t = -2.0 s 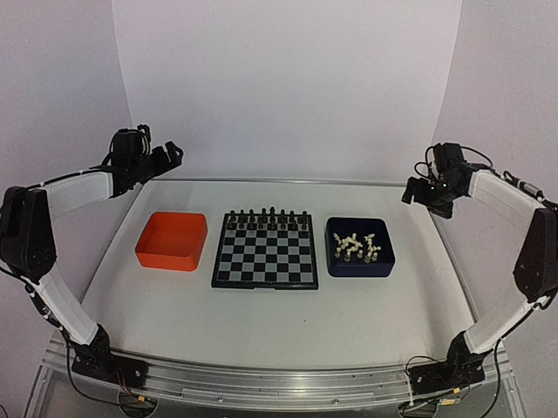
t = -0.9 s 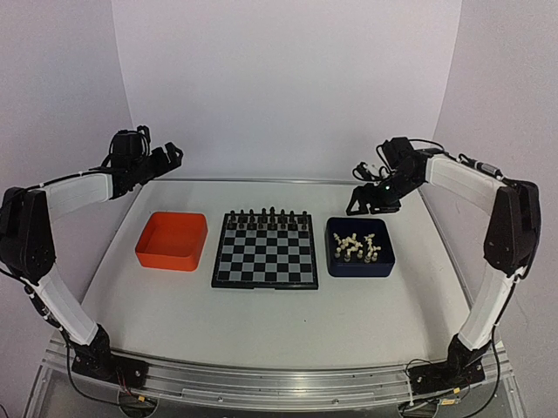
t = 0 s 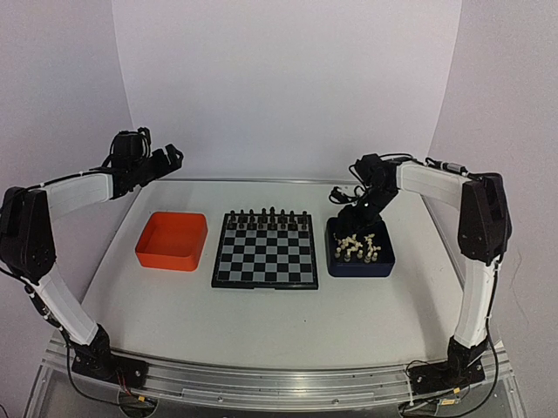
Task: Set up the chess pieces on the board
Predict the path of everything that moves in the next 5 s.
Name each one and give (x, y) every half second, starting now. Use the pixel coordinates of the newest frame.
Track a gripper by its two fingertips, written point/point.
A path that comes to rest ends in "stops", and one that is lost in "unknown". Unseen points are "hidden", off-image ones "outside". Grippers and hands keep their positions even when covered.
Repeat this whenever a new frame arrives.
white chess rook: (337, 253) (337, 253) (337, 253) (337, 253) (337, 253) (337, 253) (338, 252) (339, 251) (339, 249) (339, 246) (341, 233)
robot's left gripper: (156, 169)/(181, 156) (159, 175)/(184, 163) (161, 177)/(186, 164) stops
robot's right gripper: (337, 237)/(351, 233) (336, 245)/(347, 240) (335, 248)/(345, 244) (335, 252)/(343, 249) (335, 253)/(342, 249) (337, 253)/(339, 252) (338, 252)/(340, 251) (340, 250)/(341, 249) (339, 249)/(341, 248) (340, 245)/(342, 244) (344, 231)/(346, 230)

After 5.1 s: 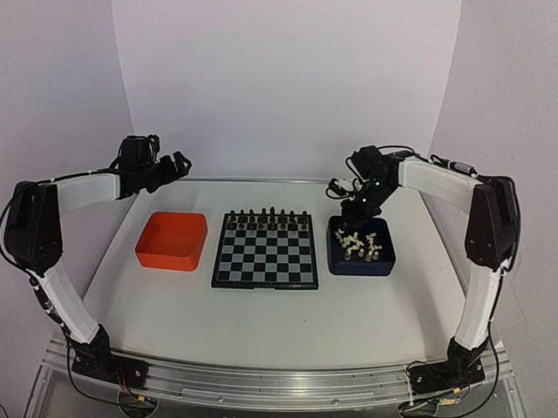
white chess rook: (342, 229) (305, 254) (306, 266) (306, 270) (306, 272) stops
robot's left gripper: (166, 177)/(190, 165) (168, 187)/(192, 174) (166, 190)/(190, 175) (164, 189)/(188, 175) (164, 189)/(188, 175) (164, 189)/(188, 175) (164, 189)/(188, 175) (164, 189)/(188, 174) (165, 187)/(189, 173) stops
robot's right gripper: (341, 229)/(343, 228) (306, 254)/(308, 253) (305, 269)/(306, 267) (305, 272)/(306, 271) (305, 274)/(307, 272) (306, 275)/(307, 273) (305, 277)/(309, 272) (301, 279)/(312, 264) (301, 250)/(318, 229) (339, 220)/(365, 215) (357, 234)/(376, 236)

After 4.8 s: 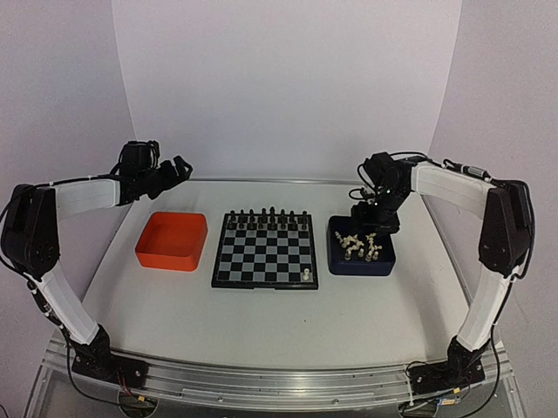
white chess knight: (369, 255) (369, 255) (369, 255) (369, 255) (369, 255) (369, 255) (369, 254) (365, 246) (358, 231) (333, 239) (301, 255)
robot's left gripper: (167, 183)/(191, 169) (167, 184)/(191, 170) (166, 184)/(191, 170) (166, 183)/(190, 170) (164, 182)/(189, 169) (163, 182)/(188, 168) (163, 182)/(187, 168) (163, 183)/(188, 169) (164, 184)/(188, 170) (165, 190)/(189, 175) (167, 194)/(191, 180)
robot's right gripper: (352, 233)/(376, 234) (359, 242)/(374, 245) (362, 249)/(375, 251) (363, 253)/(374, 255) (365, 255)/(373, 256) (368, 256)/(371, 256) (369, 255)/(370, 255) (368, 248)/(369, 248) (365, 230)/(366, 230) (331, 224)/(332, 224) (302, 254)/(304, 254)

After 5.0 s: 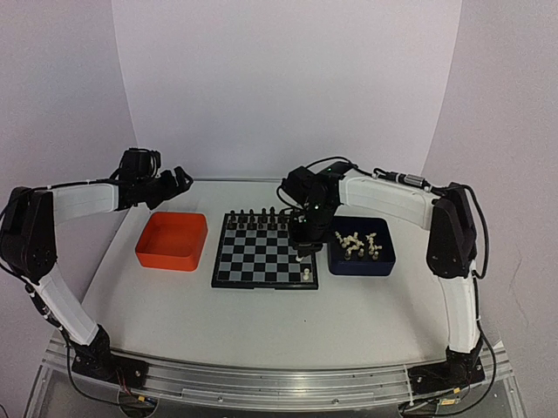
white chess knight: (299, 256) (297, 265) (295, 269) stops
robot's left gripper: (167, 195)/(191, 181) (167, 196)/(192, 184) (166, 198)/(192, 188) (166, 199)/(192, 190) (166, 197)/(192, 188) (166, 199)/(192, 190) (166, 200)/(192, 192) (165, 200)/(192, 192) (165, 200)/(192, 192) (165, 198)/(191, 190) (161, 190)/(188, 179)
robot's right gripper: (302, 255)/(303, 255) (297, 264)/(298, 264) (295, 267)/(296, 267) (296, 268)/(297, 268) (294, 269)/(295, 269) (294, 271)/(296, 271) (294, 273)/(295, 272) (293, 274)/(299, 273) (288, 270)/(301, 269) (287, 248)/(318, 242) (337, 218)/(362, 215)

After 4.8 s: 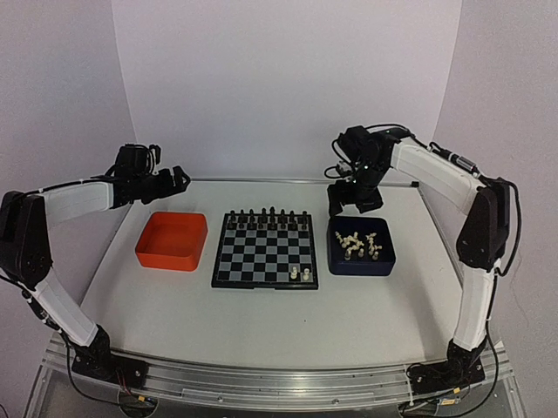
robot's right gripper: (330, 215)/(358, 212) (340, 222)/(357, 219) (339, 230)/(353, 227) (338, 232)/(348, 230) (337, 230)/(345, 228) (336, 232)/(344, 231) (335, 234)/(342, 233) (335, 237)/(342, 235) stops

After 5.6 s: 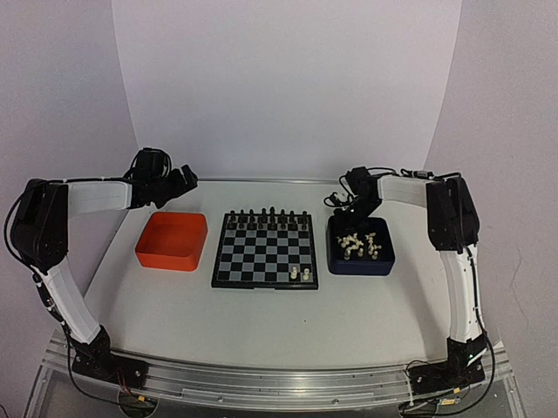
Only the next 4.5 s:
white chess bishop: (338, 237) (340, 236) (341, 234) (344, 229) (344, 206) (315, 179) (293, 174) (281, 182) (274, 206) (269, 216)
robot's left gripper: (171, 193)/(196, 179) (171, 195)/(196, 181) (171, 195)/(196, 181) (172, 194)/(197, 179) (190, 190)/(215, 178) (271, 179)/(282, 175) (286, 184)/(291, 180) (290, 183)/(290, 182) (280, 213)/(280, 214) (270, 226)/(270, 228)
robot's right gripper: (335, 235)/(337, 235) (337, 235)/(340, 234) (337, 232)/(339, 232) (340, 227)/(343, 227) (345, 203)/(347, 203) (313, 171)/(315, 172) (290, 164)/(292, 165) (282, 168)/(284, 169) (279, 188)/(291, 193) (282, 199)/(292, 201)

